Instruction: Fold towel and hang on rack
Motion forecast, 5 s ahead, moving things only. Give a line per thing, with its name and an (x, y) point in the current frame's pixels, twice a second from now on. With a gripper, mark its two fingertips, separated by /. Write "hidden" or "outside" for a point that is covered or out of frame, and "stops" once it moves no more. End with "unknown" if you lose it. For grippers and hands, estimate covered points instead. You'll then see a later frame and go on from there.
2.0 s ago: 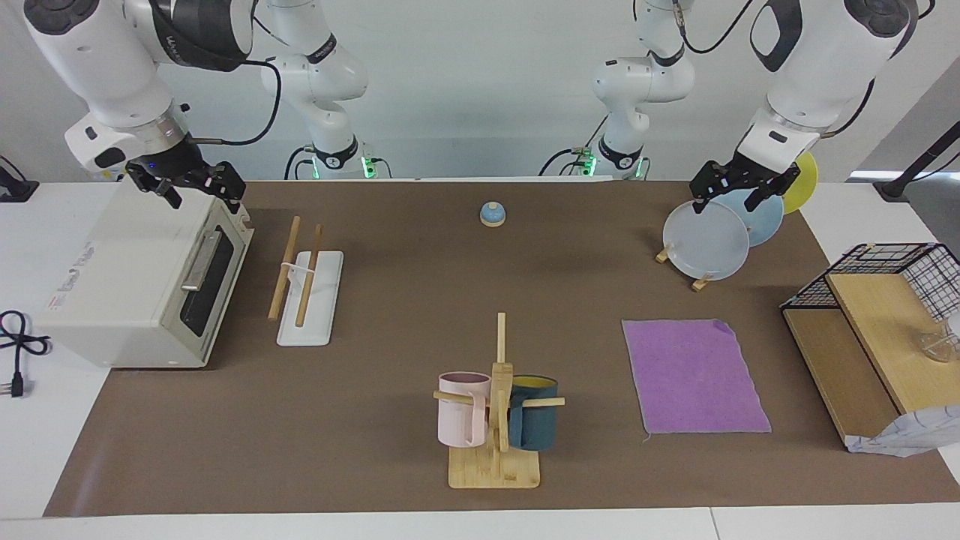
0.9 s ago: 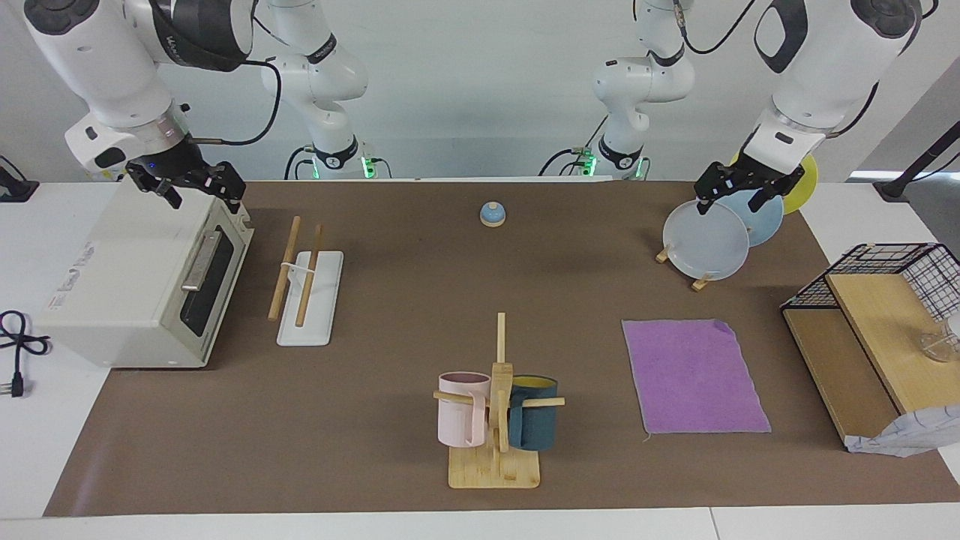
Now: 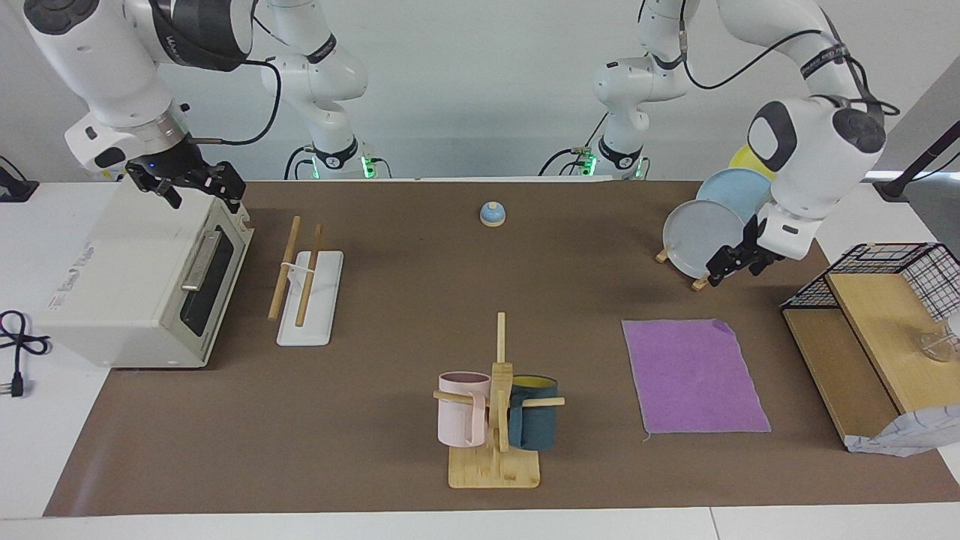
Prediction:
purple and grey towel: (694, 375) (694, 375) (694, 375) (694, 375) (694, 375) (694, 375) (694, 375) (694, 375) (687, 376) (663, 374) (660, 374)
robot's left gripper: (715, 286)/(753, 275) (720, 332)/(751, 317) (725, 339)/(746, 326) (725, 340)/(741, 329) (721, 336)/(733, 328) (724, 334)/(733, 328) (728, 333)/(733, 329) (731, 331)/(732, 331) (720, 322)/(721, 322) (625, 324)/(626, 324) (619, 325)/(631, 327)

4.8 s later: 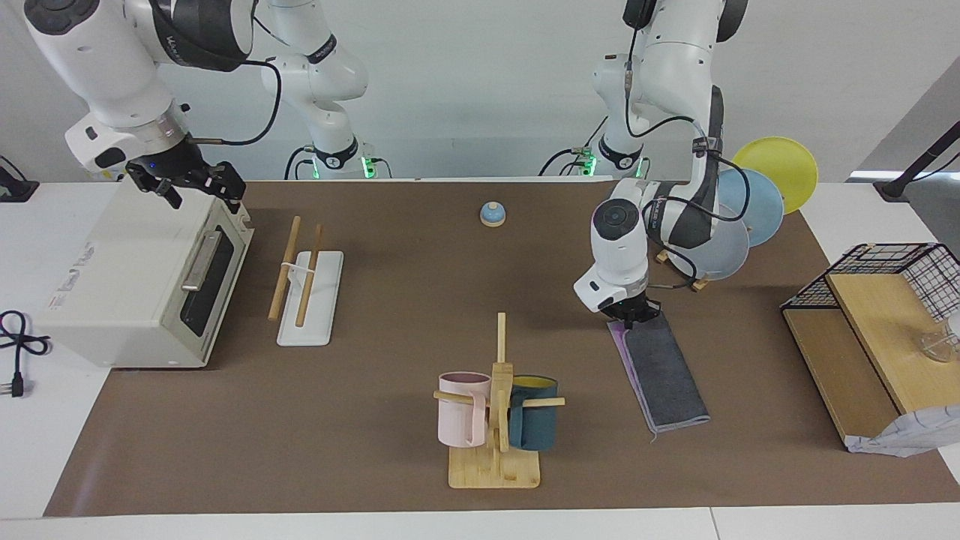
purple and grey towel: (660, 374) (660, 374) (660, 374) (660, 374) (660, 374) (660, 374) (660, 374) (660, 374) (660, 373) (663, 371) (667, 347)
robot's left gripper: (629, 327)/(630, 327) (612, 320)/(644, 321) (653, 326)/(696, 327) (666, 334)/(702, 336) (651, 335)/(683, 337) (649, 335)/(677, 337) (651, 336)/(676, 338) (653, 339)/(676, 341) (657, 343)/(666, 343) (664, 342)/(666, 342) (667, 323)/(670, 322)
robot's right gripper: (179, 204)/(233, 209) (179, 204)/(233, 209) (179, 204)/(233, 209) (179, 204)/(233, 209) (179, 204)/(233, 209) (179, 204)/(233, 209) (179, 204)/(233, 209) (179, 204)/(233, 209) (188, 204)/(241, 207) (227, 206)/(279, 205) (262, 209)/(309, 207)

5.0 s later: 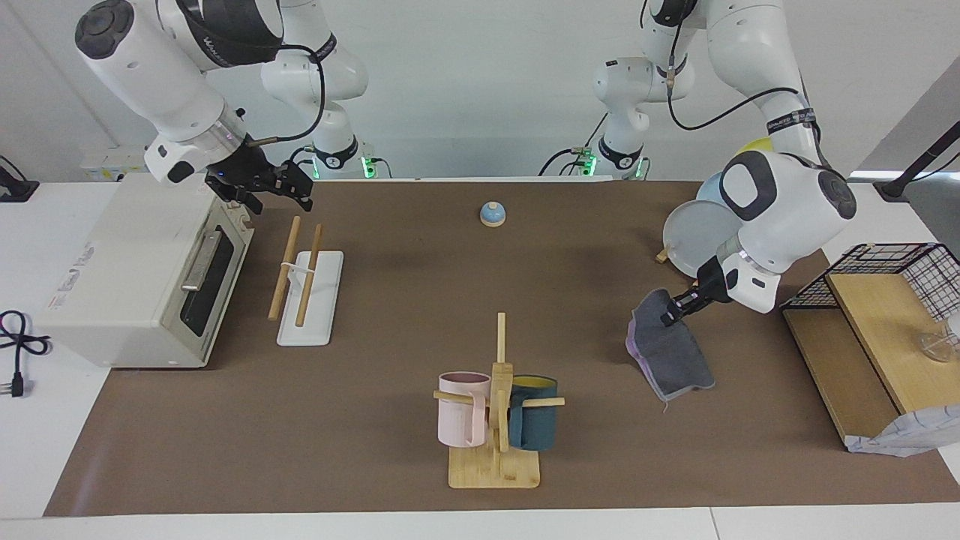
purple and grey towel: (667, 347) (617, 297) (576, 274) (532, 261) (494, 251) (475, 246) (474, 248) (474, 249) (475, 250) (478, 250) (456, 255)
robot's left gripper: (667, 323)/(669, 322) (630, 293)/(631, 291) (593, 263)/(593, 261) (554, 250)/(553, 247) (507, 235)/(506, 232) (490, 232)/(488, 229) stops
robot's right gripper: (263, 210)/(309, 207) (291, 204)/(330, 203) (306, 196)/(341, 200) (325, 194)/(351, 204) (340, 195)/(356, 210) (393, 199)/(414, 210) (418, 220)/(438, 231) (431, 232)/(446, 247) (449, 225)/(466, 241) (461, 235)/(466, 239) (465, 236)/(465, 236)

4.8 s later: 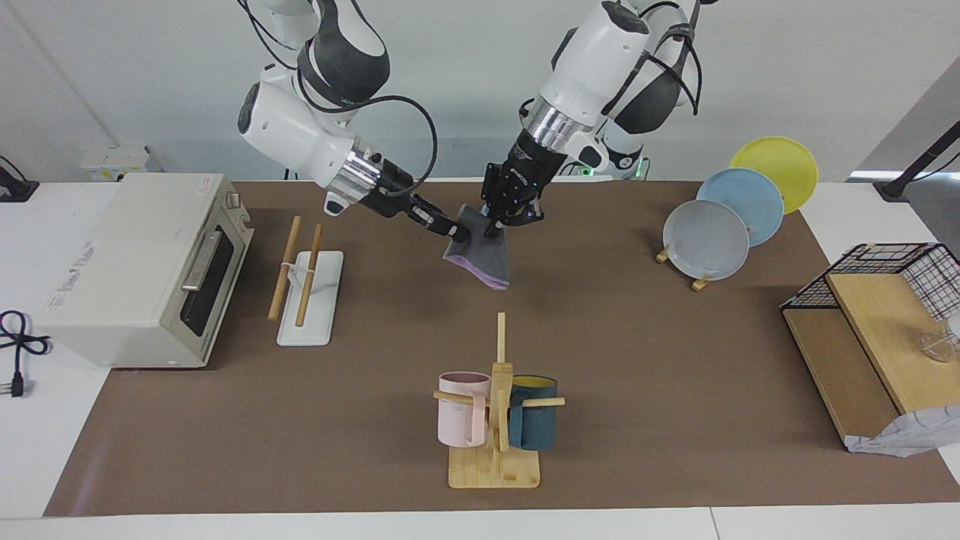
purple and grey towel: (480, 249) (424, 264) (368, 279) (316, 290) (288, 284) (284, 281) (290, 283) (301, 287) stops
robot's left gripper: (490, 236)/(487, 233) (496, 243)/(484, 228) (523, 255)/(498, 222) (595, 285)/(576, 254) (647, 293)/(646, 265) (684, 273)/(711, 256) (715, 240)/(759, 231) (720, 213)/(767, 208) (722, 216)/(770, 211) stops
robot's right gripper: (465, 236)/(465, 236) (463, 237)/(463, 237) (392, 252)/(393, 252) (287, 268)/(288, 268) (245, 264)/(246, 264) (238, 263)/(239, 262) (223, 263)/(247, 259) (210, 246)/(263, 237) (220, 223)/(276, 219) (217, 223)/(273, 220) (213, 214)/(270, 211)

